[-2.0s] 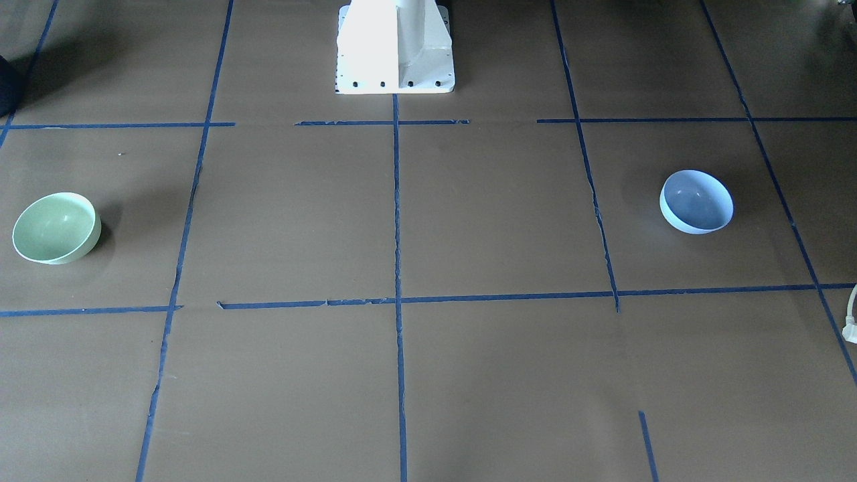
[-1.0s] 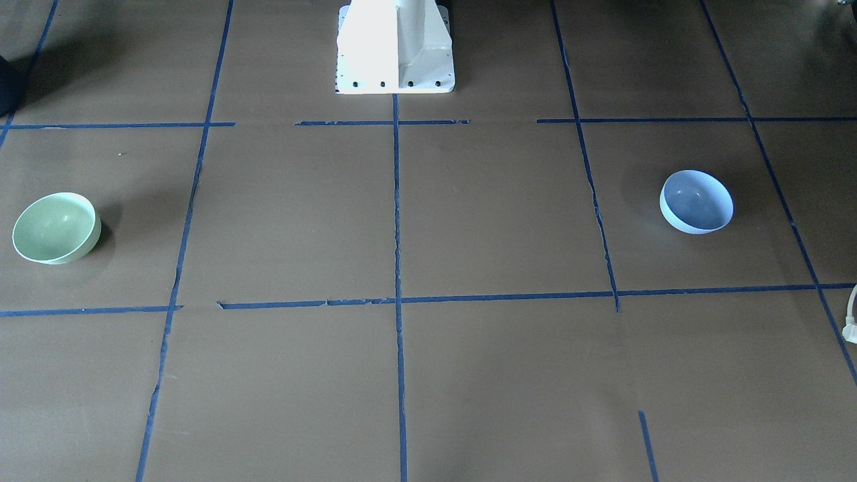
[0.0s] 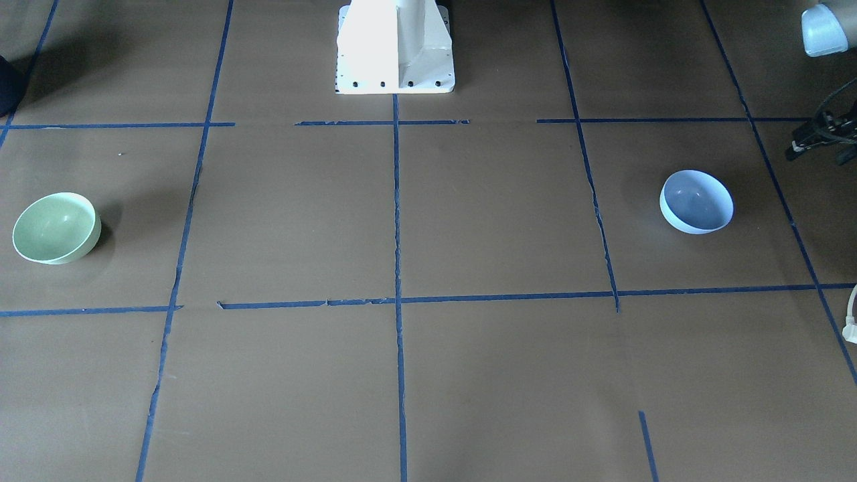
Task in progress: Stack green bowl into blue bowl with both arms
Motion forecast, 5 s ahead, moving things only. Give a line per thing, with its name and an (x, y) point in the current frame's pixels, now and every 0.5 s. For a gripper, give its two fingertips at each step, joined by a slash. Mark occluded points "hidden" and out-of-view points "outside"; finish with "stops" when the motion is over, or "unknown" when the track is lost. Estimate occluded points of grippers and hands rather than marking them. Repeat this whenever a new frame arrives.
blue bowl: (696, 202) (696, 202) (668, 206) (620, 212) (539, 211) (463, 206) (391, 201) stops
green bowl: (56, 228) (56, 228) (56, 228) (56, 228) (56, 228) (56, 228) (56, 228) (56, 228) (56, 228) (56, 228) (115, 217)
robot's left gripper: (835, 160)/(790, 155) (760, 186)/(721, 185) (737, 201)/(705, 202) (692, 215)/(690, 215) (563, 212)/(561, 212) (438, 200)/(435, 200) (423, 198)/(421, 198) (441, 194)/(412, 194) (479, 182)/(435, 182) (485, 182)/(441, 183) (487, 180)/(443, 180)
robot's right gripper: outside outside outside outside outside outside outside outside (16, 218)/outside (43, 234)/(2, 240) (45, 234)/(35, 236)

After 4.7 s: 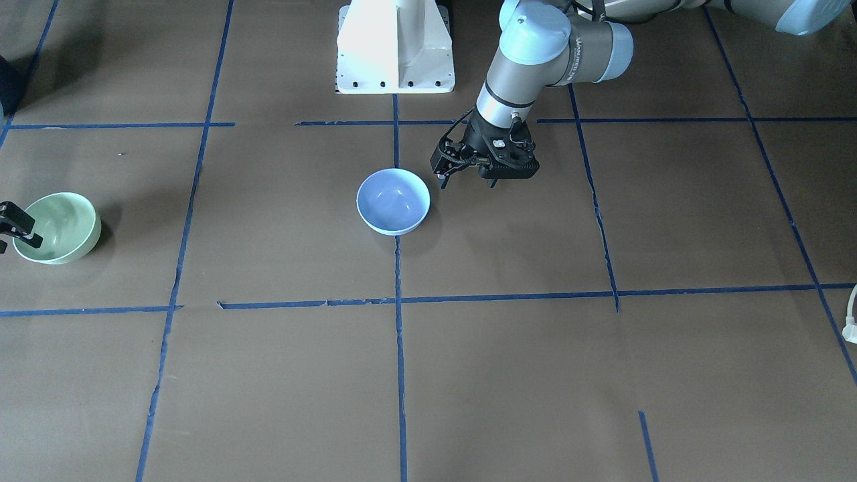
green bowl: (56, 228) (143, 212) (230, 196) (294, 190) (349, 187) (394, 186) (393, 193) stops
robot's left gripper: (485, 182)/(441, 183) (499, 173)/(454, 172) (567, 143)/(523, 143) (588, 138)/(545, 138) (587, 138)/(545, 139) (587, 138)/(545, 139) (593, 140)/(550, 141) (678, 150)/(630, 146) (816, 148)/(758, 138) outside/(848, 133) outside/(854, 135)
robot's right gripper: (42, 234)/(9, 240) (53, 230)/(49, 231) (176, 206)/(173, 207) (357, 169)/(354, 169) (372, 176)/(370, 176) (369, 181)/(365, 181) (366, 170)/(330, 168) (224, 185)/(181, 182) (22, 184)/outside outside outside

